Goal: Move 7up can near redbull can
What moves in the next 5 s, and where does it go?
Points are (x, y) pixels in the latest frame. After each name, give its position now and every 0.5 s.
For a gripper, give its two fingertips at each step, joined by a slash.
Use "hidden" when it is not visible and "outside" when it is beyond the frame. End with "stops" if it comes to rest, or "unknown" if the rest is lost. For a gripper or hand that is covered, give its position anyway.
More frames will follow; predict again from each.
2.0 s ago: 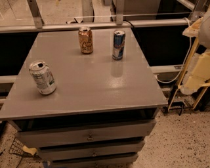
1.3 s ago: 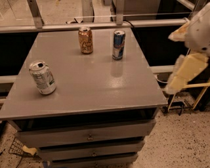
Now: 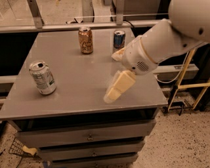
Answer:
silver 7up can: (43, 78) (43, 78) (43, 78) (43, 78) (43, 78) (44, 77) (45, 76) (63, 67) (84, 53) (85, 53) (95, 53)
robot gripper: (107, 100)/(113, 56) (84, 102)/(95, 64) (68, 103)/(84, 67) (53, 102)/(69, 67) (40, 102)/(55, 67) (39, 97)/(52, 71) (38, 92)/(49, 74) (55, 82)/(66, 65) (78, 69)/(88, 52) (80, 68)/(90, 52) (88, 68)/(100, 51)

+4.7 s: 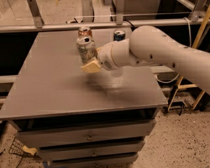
silver 7up can: (88, 53) (99, 53) (111, 54) (122, 53) (132, 55) (138, 56) (137, 56) (136, 54) (132, 52) (129, 50) (128, 50)
robot gripper: (82, 68)/(92, 51) (91, 68)/(104, 51) (102, 68)/(117, 52) (112, 66)/(129, 52) (120, 67)/(139, 55) (125, 68)/(144, 58) (125, 66)/(143, 56) (125, 64)/(141, 55) (123, 62)/(137, 52) (120, 60)/(133, 50) (119, 60)/(132, 50)

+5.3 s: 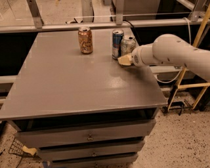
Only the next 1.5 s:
robot gripper: (119, 60)/(132, 50) (117, 61)/(133, 49) (115, 62)/(134, 47) (114, 63)/(135, 46)

